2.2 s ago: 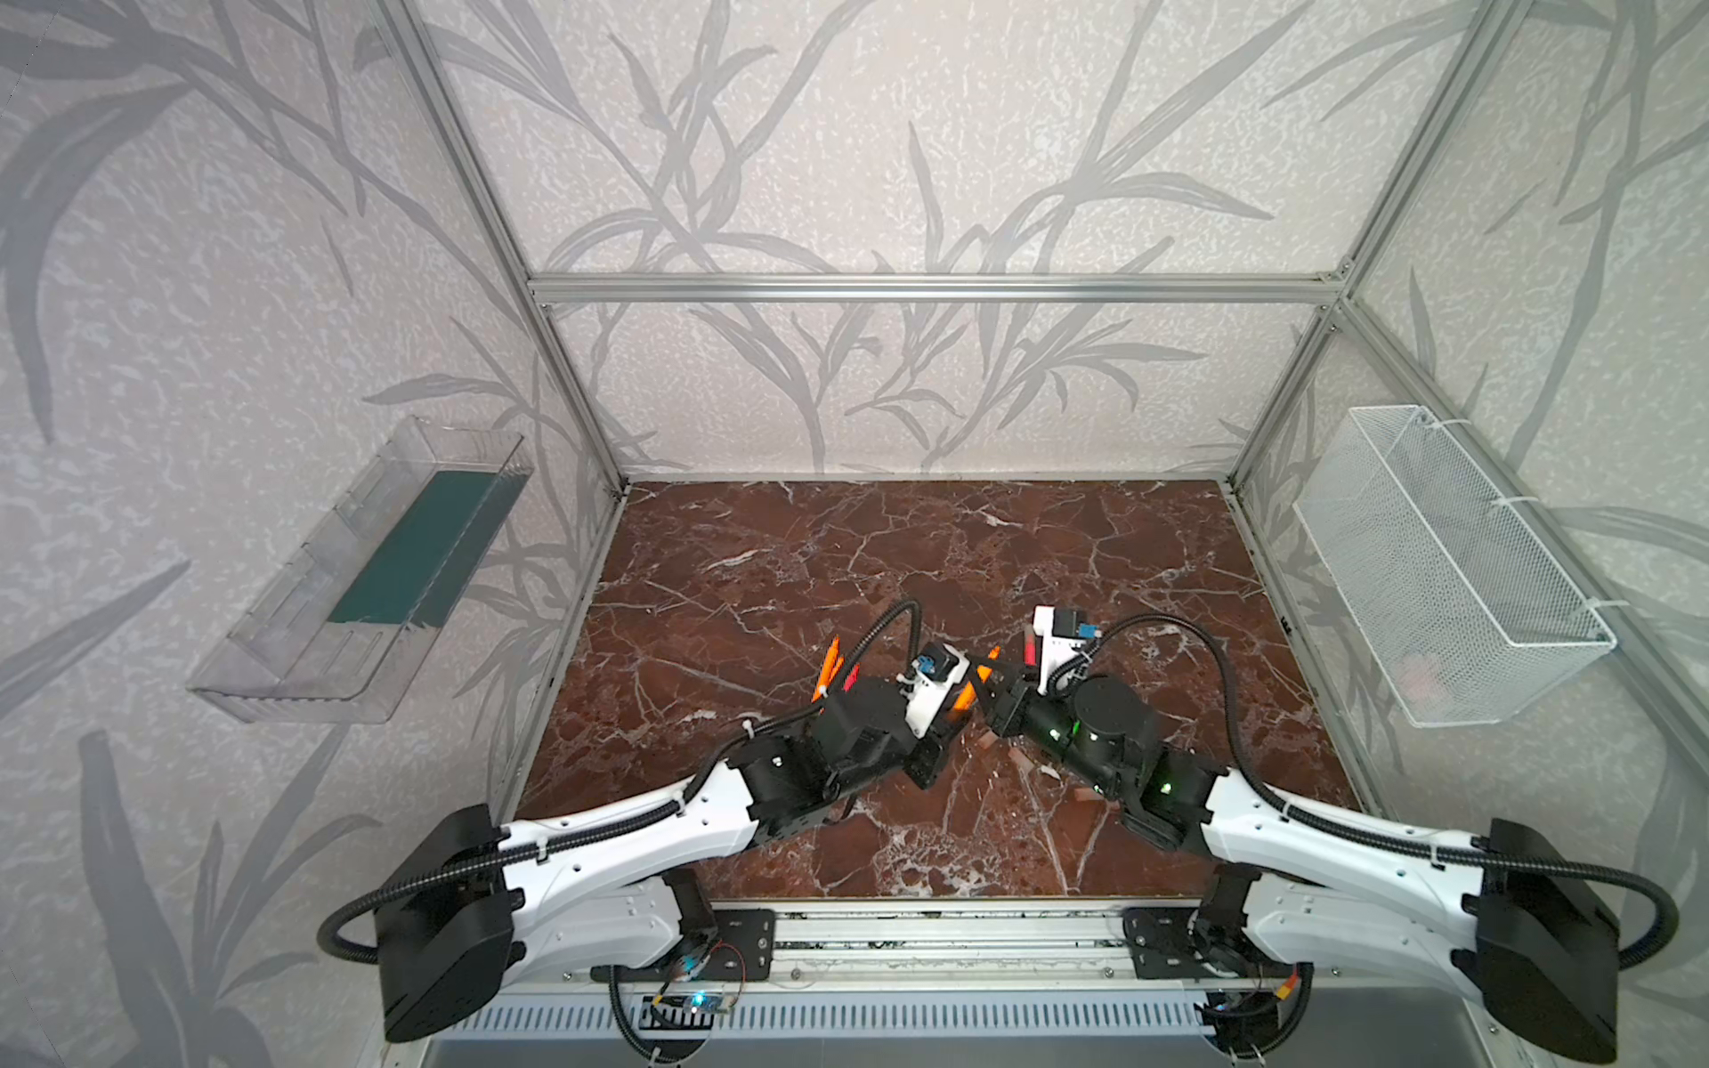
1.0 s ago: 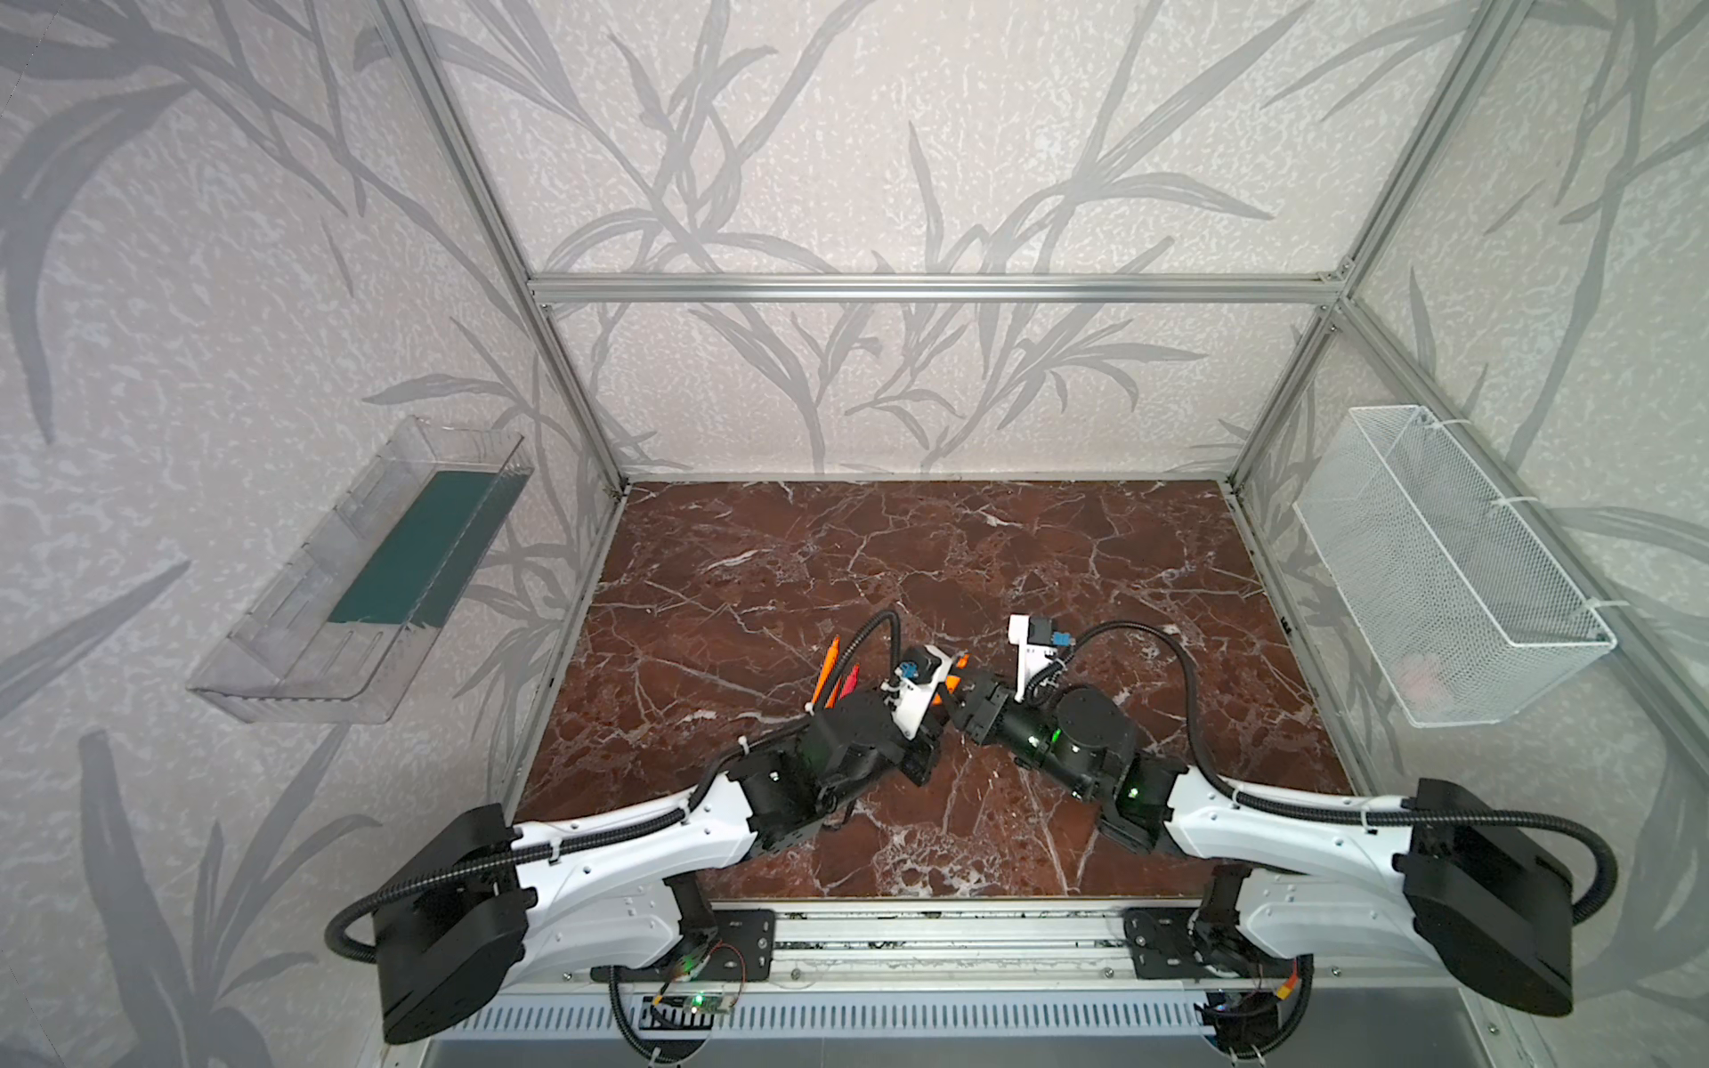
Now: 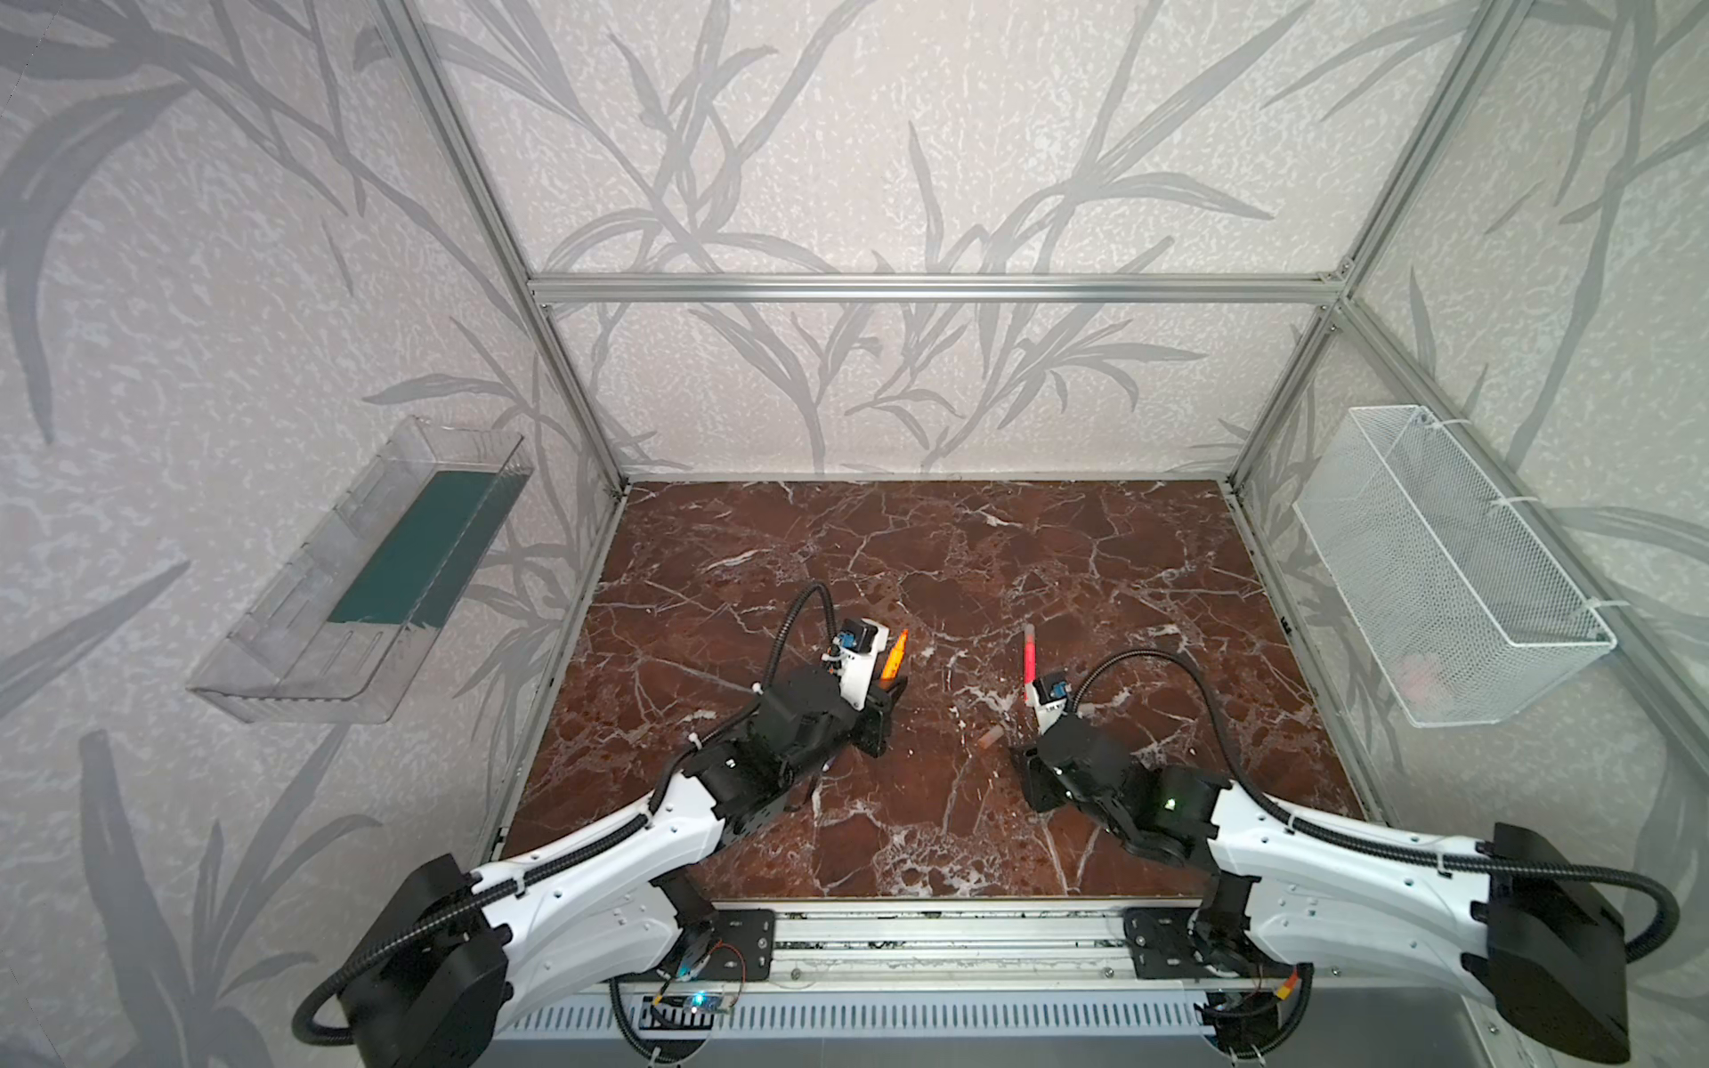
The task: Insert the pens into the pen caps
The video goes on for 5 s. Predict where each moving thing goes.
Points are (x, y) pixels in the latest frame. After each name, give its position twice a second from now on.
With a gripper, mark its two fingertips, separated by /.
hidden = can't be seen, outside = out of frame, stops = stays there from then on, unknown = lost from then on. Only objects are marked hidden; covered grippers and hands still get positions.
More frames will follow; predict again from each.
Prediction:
orange pen: (887, 673) (888, 671) (887, 673) (887, 673) (887, 673) (887, 673) (887, 673) (887, 673) (887, 673) (903, 686) (939, 713)
translucent pen cap: hidden hidden hidden hidden hidden (1023, 756) hidden hidden hidden hidden (1012, 676)
left gripper: (879, 684)/(900, 686) (879, 682)/(902, 684) (878, 684)/(899, 687) (876, 684)/(897, 689) (876, 684)/(897, 689) (876, 684)/(897, 689) (876, 684)/(897, 689) (876, 684)/(897, 689) (878, 684)/(899, 689) (894, 697)/(917, 701) (933, 724)/(952, 730)
right gripper: (1015, 748)/(1012, 761) (1024, 766)/(1012, 778) (1025, 767)/(1010, 777) (1036, 761)/(1017, 769) (1039, 752)/(1021, 760) (1053, 747)/(1034, 755) (1032, 745)/(1011, 753) (1026, 749)/(1002, 755) (1024, 752)/(1005, 757) (1024, 737)/(1012, 743) (1019, 689)/(1012, 699)

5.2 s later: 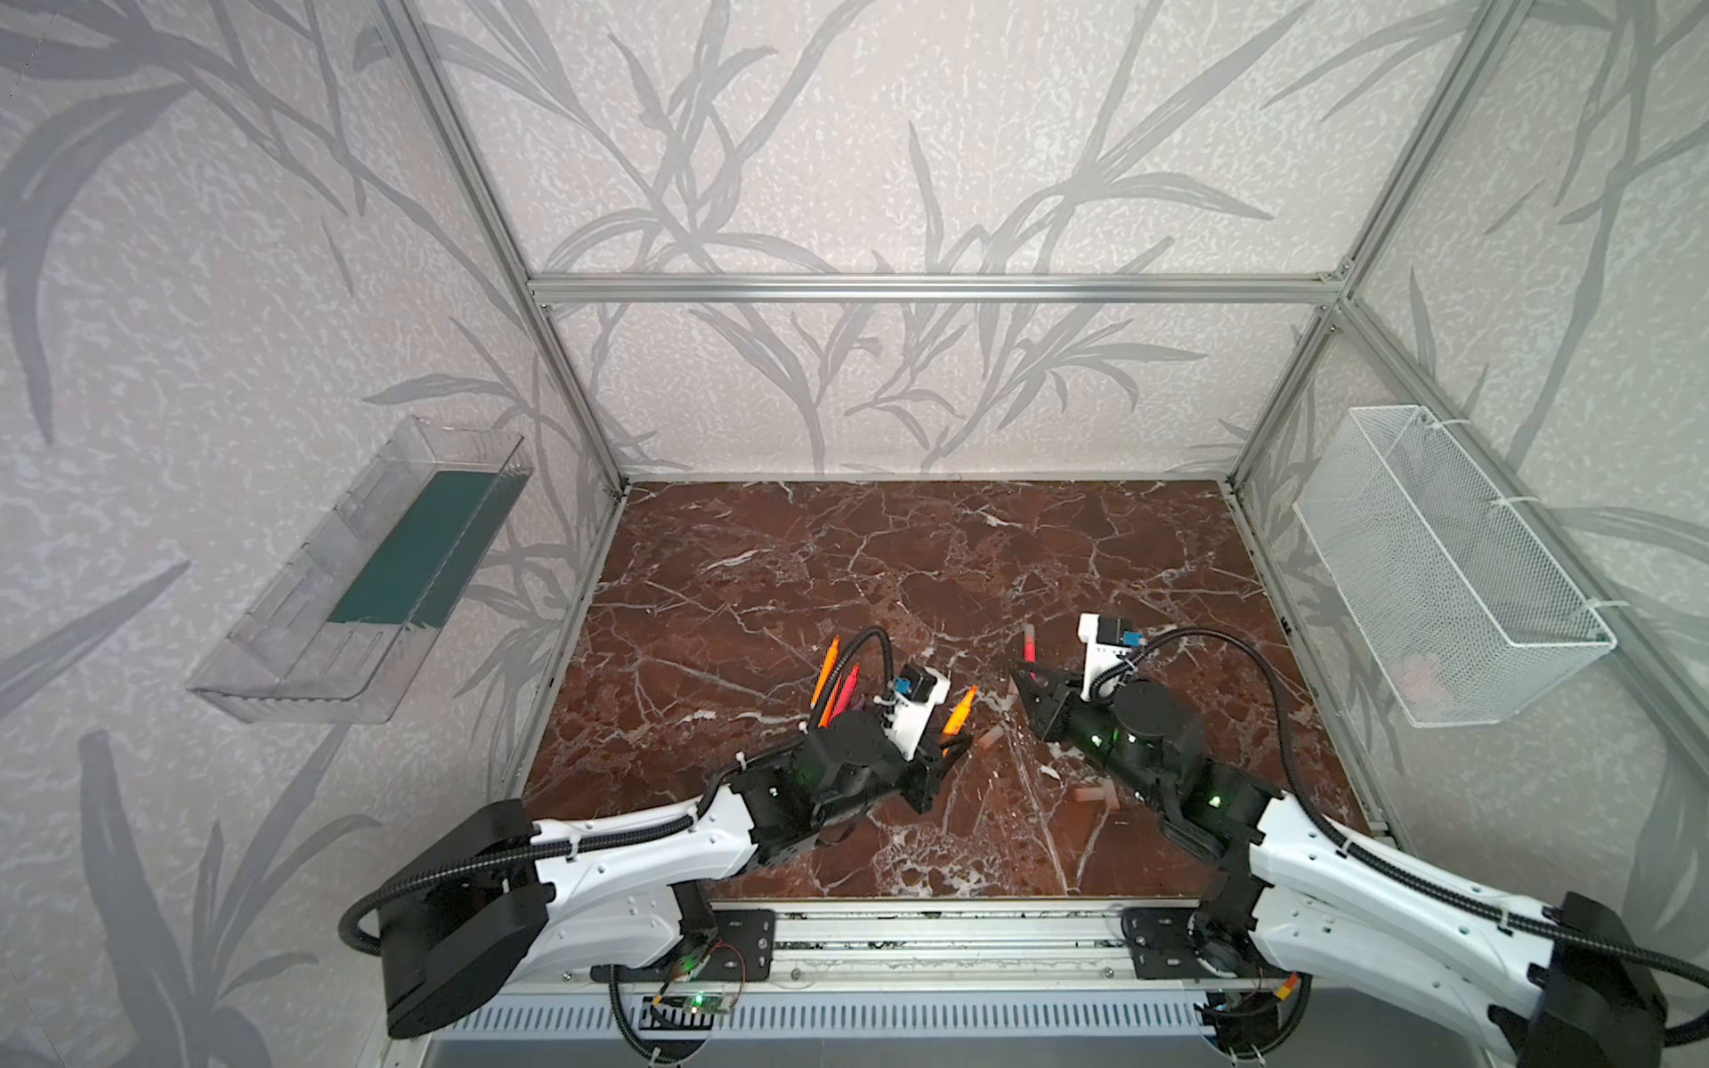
translucent pen cap: (1012, 676) (993, 651) (982, 656) (977, 657) (978, 656) (973, 659) (968, 659) (961, 659) (957, 653) hidden hidden
right gripper: (1017, 670)/(1012, 681) (999, 646)/(991, 657) (985, 649)/(977, 660) (981, 649)/(973, 660) (983, 648)/(975, 659) (978, 652)/(970, 663) (973, 653)/(965, 664) (967, 654)/(959, 665) (977, 667)/(967, 686) stops

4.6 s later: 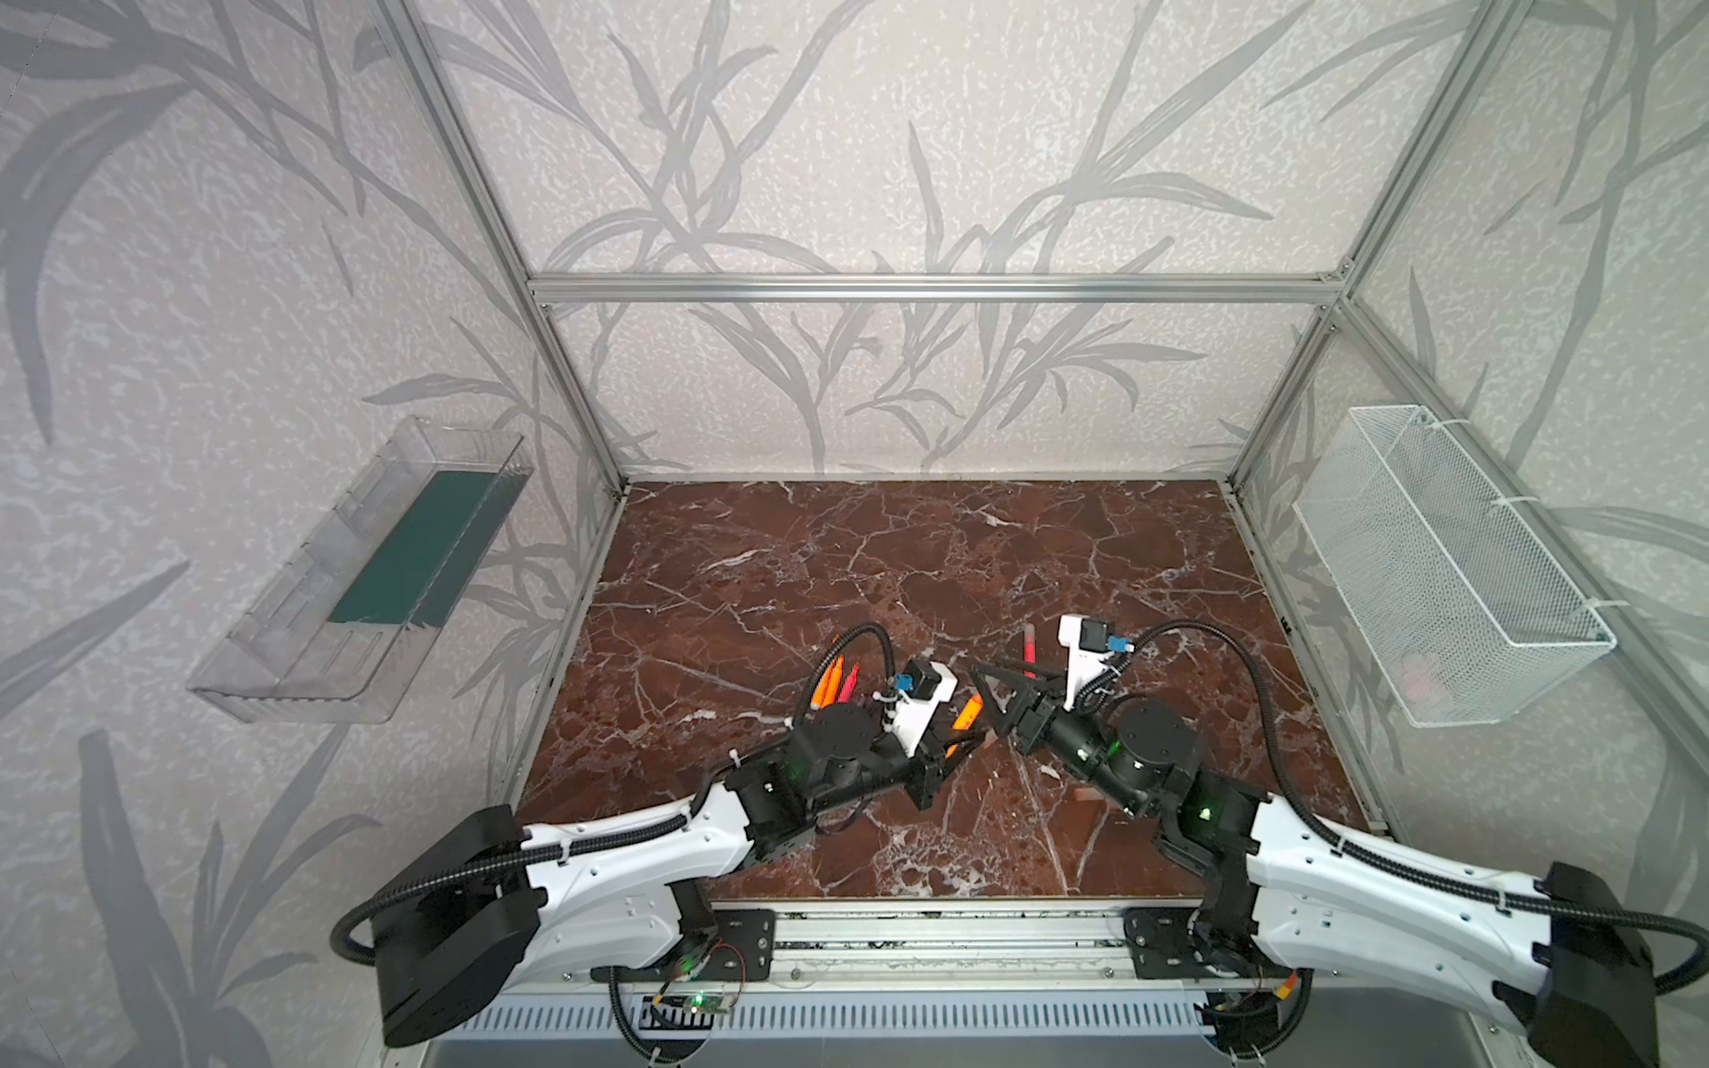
translucent pen cap: hidden hidden hidden hidden hidden (979, 673) (983, 689) (976, 684) (974, 681) (981, 688) (1007, 694)
right gripper: (975, 662)/(967, 678) (975, 661)/(967, 677) (974, 659)/(966, 676) (977, 655)/(967, 671) (982, 649)/(971, 667) (976, 647)/(965, 674) (970, 658)/(964, 688) (962, 685)/(952, 706) (960, 700)/(947, 714) (966, 704)/(954, 720) (989, 703)/(983, 724)

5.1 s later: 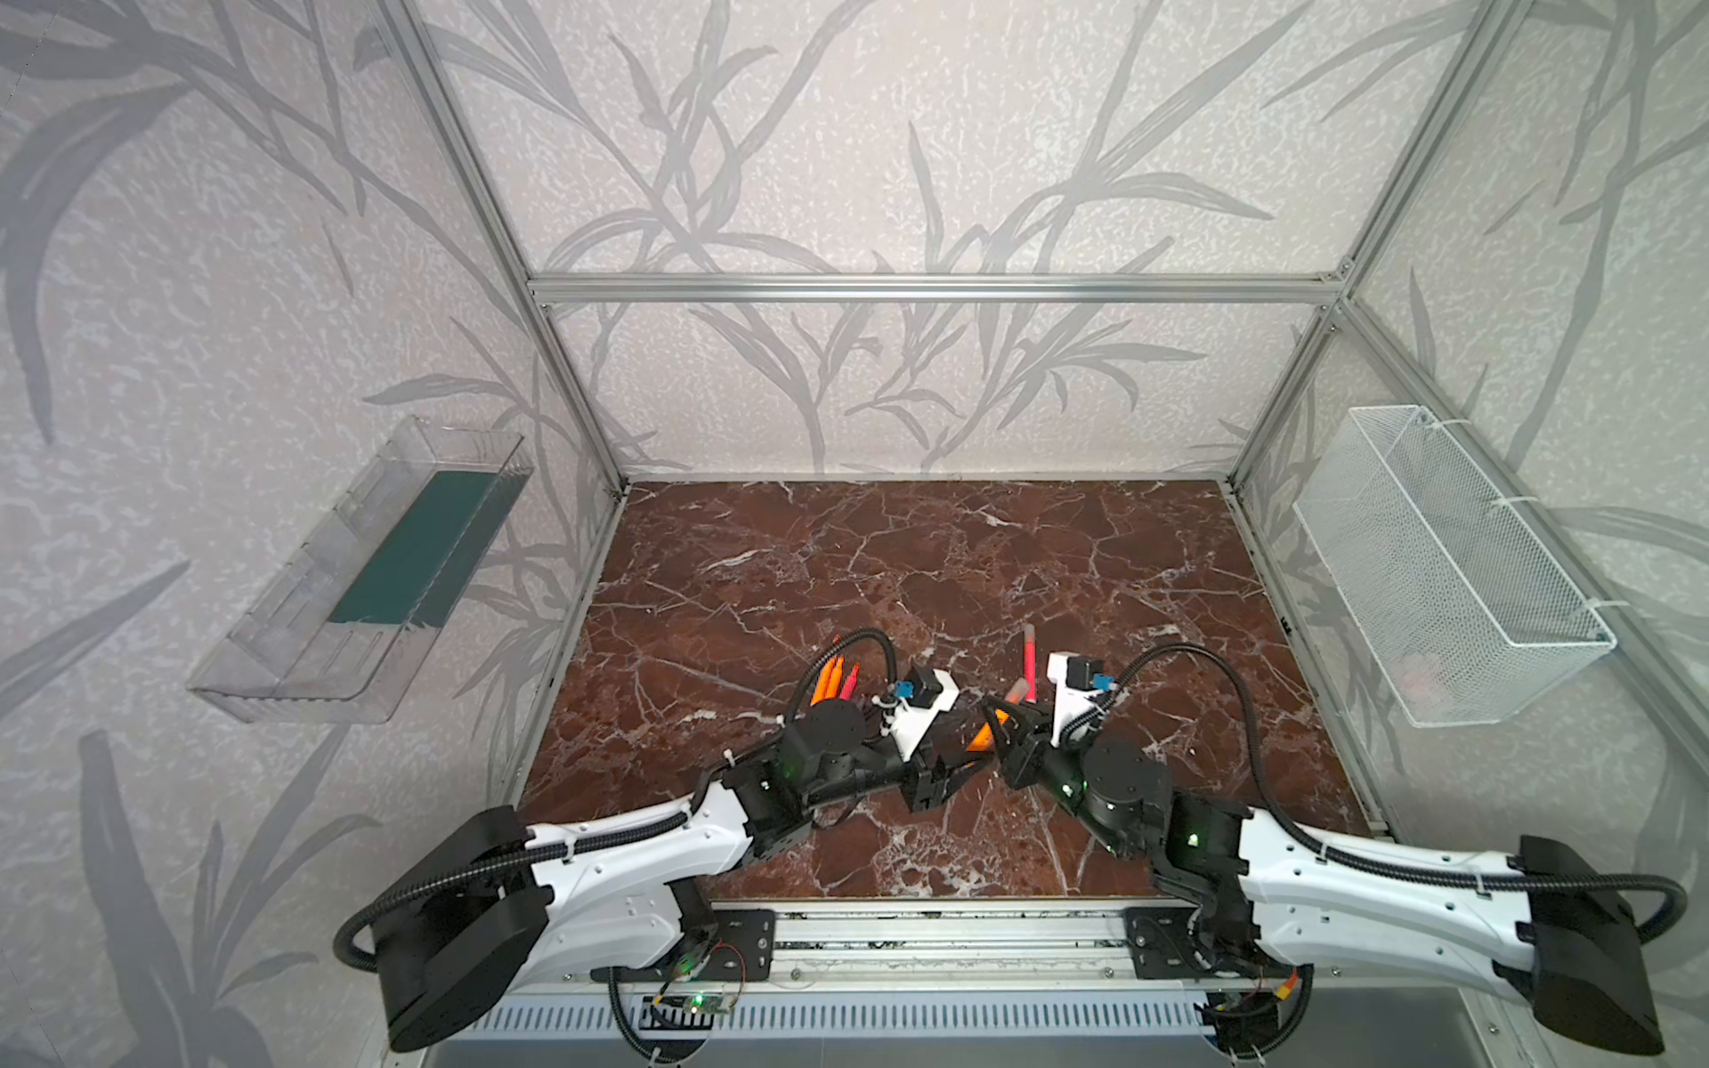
orange pen: (991, 732) (1092, 724) (1059, 694) (1047, 680) stops
purple pen: hidden hidden hidden hidden hidden hidden hidden hidden hidden (908, 678) (940, 693)
translucent pen cap: (1015, 694) hidden hidden hidden (1052, 643) stops
left gripper: (964, 713)/(980, 761) (897, 705)/(924, 702) (855, 713)/(884, 715) (842, 722)/(871, 725) (841, 726)/(871, 731) (837, 731)/(868, 736) (831, 737)/(863, 744) (832, 739)/(859, 747) (850, 738)/(869, 744) (885, 705)/(901, 710) (923, 707)/(937, 715)
right gripper: (996, 702)/(991, 724) (1103, 697)/(1095, 716) (1071, 663)/(1057, 676) (1061, 648)/(1047, 656) (1064, 642)/(1049, 652) (1078, 630)/(1064, 656) (1081, 633)/(1066, 660) (1075, 640)/(1060, 666) (1041, 661)/(1035, 688) (990, 688)/(989, 707) (959, 696)/(957, 714)

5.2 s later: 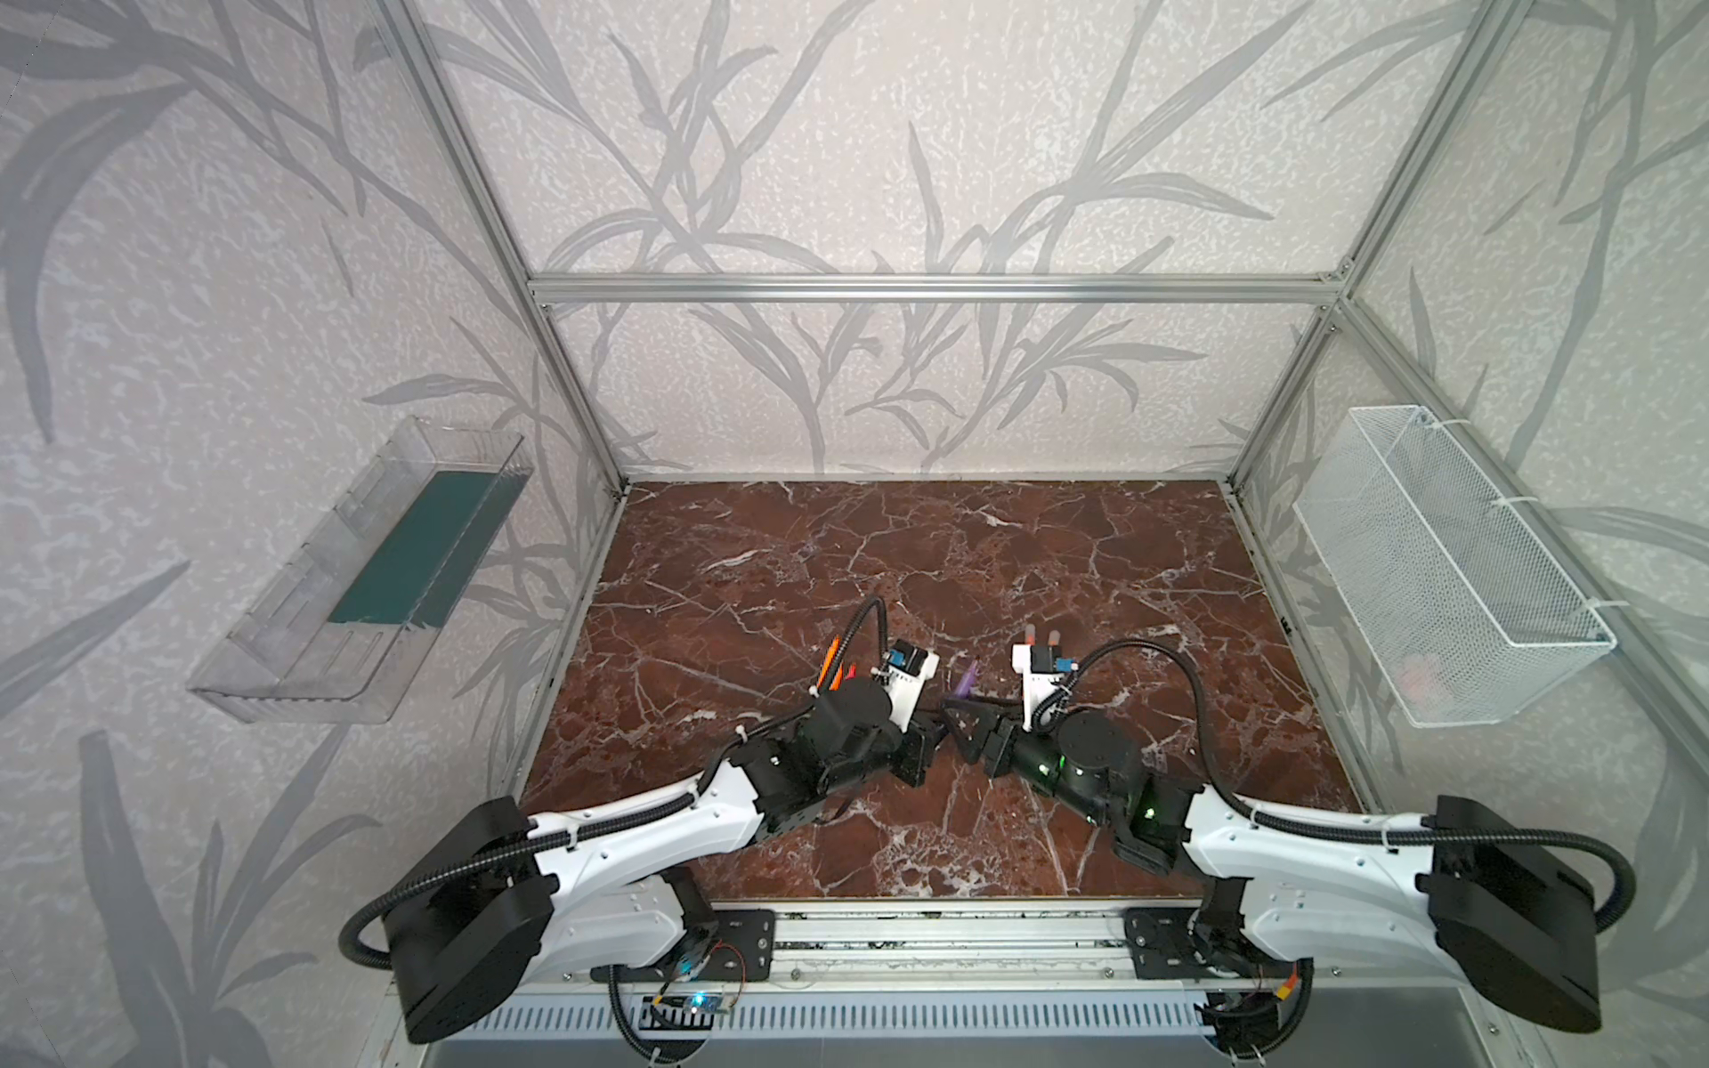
purple pen: (953, 700) (953, 705) (956, 710) (954, 710) (947, 711) (938, 713) (937, 713) (920, 710) (896, 697) stops
left gripper: (935, 713)/(948, 721) (940, 716)/(953, 724) (943, 721)/(959, 729) (942, 722)/(958, 730) (939, 726)/(955, 734) (932, 724)/(946, 732) (929, 724)/(945, 732) (919, 716)/(943, 722) (897, 704)/(921, 705) stops
right gripper: (951, 697)/(948, 716) (964, 684)/(956, 702) (964, 670)/(956, 689) (964, 671)/(956, 690) (955, 674)/(947, 693) (946, 685)/(940, 704) (943, 689)/(937, 705) (992, 689)/(990, 705) (991, 727)/(982, 742) (987, 741)/(972, 755) (979, 740)/(961, 749)

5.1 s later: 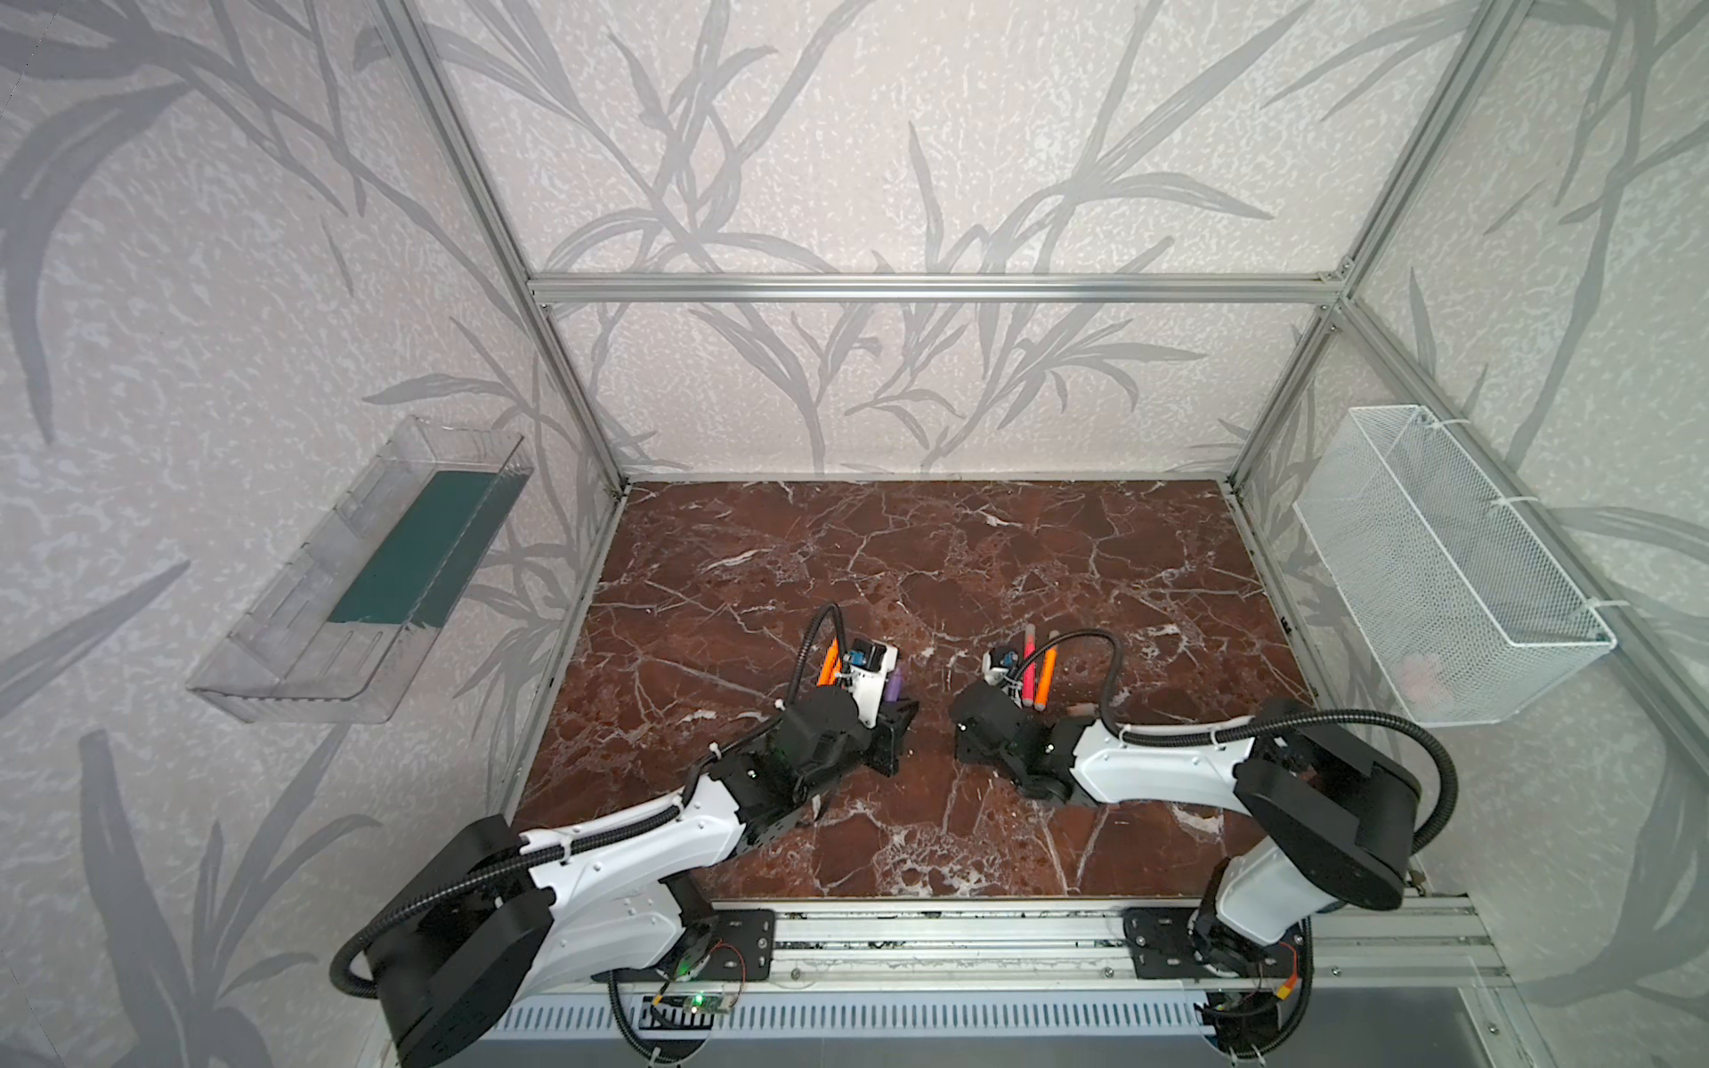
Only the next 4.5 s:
translucent pen cap: hidden hidden hidden hidden hidden hidden (958, 655) (932, 646) (922, 643) (917, 648)
right gripper: (977, 740)/(959, 748) (975, 740)/(956, 748) (975, 740)/(956, 748) (972, 740)/(959, 748) (990, 725)/(980, 734) (998, 682)/(990, 693) (965, 650)/(957, 661) (937, 635)/(929, 646) (927, 629)/(919, 639) (922, 632)/(914, 643)

